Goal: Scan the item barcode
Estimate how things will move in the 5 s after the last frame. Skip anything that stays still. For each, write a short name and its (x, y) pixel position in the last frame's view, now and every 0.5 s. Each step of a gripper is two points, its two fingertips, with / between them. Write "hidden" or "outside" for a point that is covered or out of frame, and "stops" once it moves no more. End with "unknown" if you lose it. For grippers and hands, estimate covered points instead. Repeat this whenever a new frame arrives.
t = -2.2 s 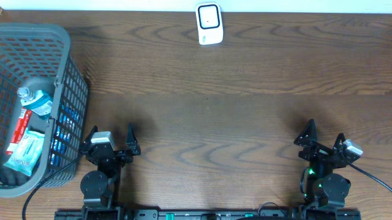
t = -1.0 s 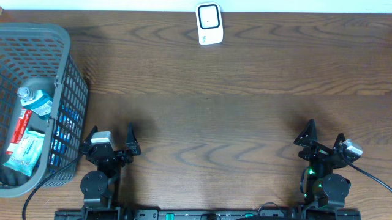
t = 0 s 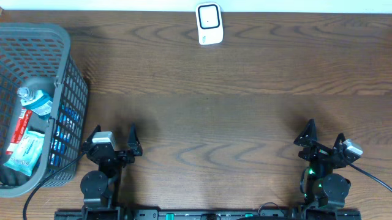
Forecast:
robot's left gripper: (100, 126)/(132, 124) (101, 128)/(133, 126) (118, 112)/(149, 117) (109, 68)/(143, 68) (11, 74)/(26, 36) (7, 110)/(10, 70) (23, 118)/(20, 86) (28, 116)/(23, 87) (31, 116)/(27, 88) (33, 107)/(32, 96) (31, 107)/(29, 97)

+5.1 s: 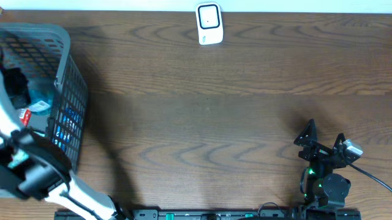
teal mouthwash bottle: (34, 99) (18, 76) (56, 68) (130, 68) (160, 85) (177, 98) (175, 97) (172, 102) (173, 99) (172, 94) (170, 92)
robot's left gripper: (25, 106)/(23, 95) outside (36, 63)/(31, 48) (118, 73)/(122, 60) (158, 89)/(164, 79) (168, 95)/(173, 86) (165, 94)/(171, 85) (163, 100)/(167, 91) (166, 96)/(169, 87) (162, 100)/(171, 80) (158, 98)/(169, 73)

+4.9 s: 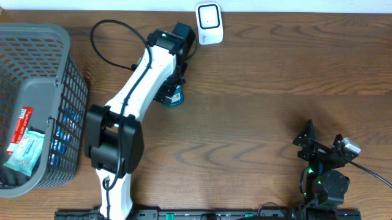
mint green wipes packet: (25, 152) (25, 152) (25, 152) (25, 152) (25, 152) (25, 152) (25, 152) (25, 152) (21, 146) (26, 117) (78, 80)
robot's left gripper: (160, 101)/(171, 77) (152, 94)/(164, 67) (81, 67)/(97, 31) (6, 116)/(11, 76) (14, 142)/(23, 112) (19, 148)/(30, 124) (24, 151)/(34, 128) (32, 152)/(35, 145) (30, 147)/(31, 146) outside (57, 71)/(57, 69)

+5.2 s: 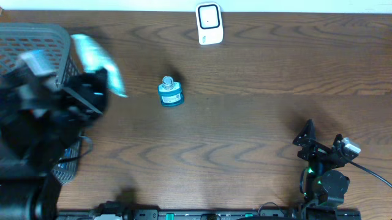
mint green wipes packet: (98, 65) (145, 84) (193, 103) (221, 116) stops
grey plastic basket: (37, 109) (37, 109) (37, 109) (37, 109) (37, 109) (37, 109) (38, 109) (39, 108) (42, 108) stops
robot's left gripper: (115, 73)/(116, 72) (227, 106)/(228, 106) (229, 117)/(231, 118) (215, 107)/(238, 121) (147, 51)/(193, 59) outside/(25, 59) outside/(17, 74) (33, 111)/(63, 96) (48, 128)/(77, 114) (58, 133)/(83, 120) (74, 125)/(76, 124)

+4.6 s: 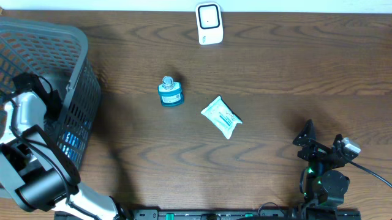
blue Oreo pack: (65, 139) (63, 138) (35, 123) (33, 85) (104, 85) (200, 95) (249, 97) (250, 109) (249, 112) stops
robot's left gripper: (64, 131)/(82, 121) (74, 125)/(76, 124) (42, 97)/(45, 95) (15, 74)/(19, 72) (116, 82)/(119, 83) (209, 89)/(211, 91) (266, 84)/(268, 84) (249, 96)/(266, 91) (251, 87)/(277, 85) (169, 41)/(207, 45) (24, 85)/(61, 63)

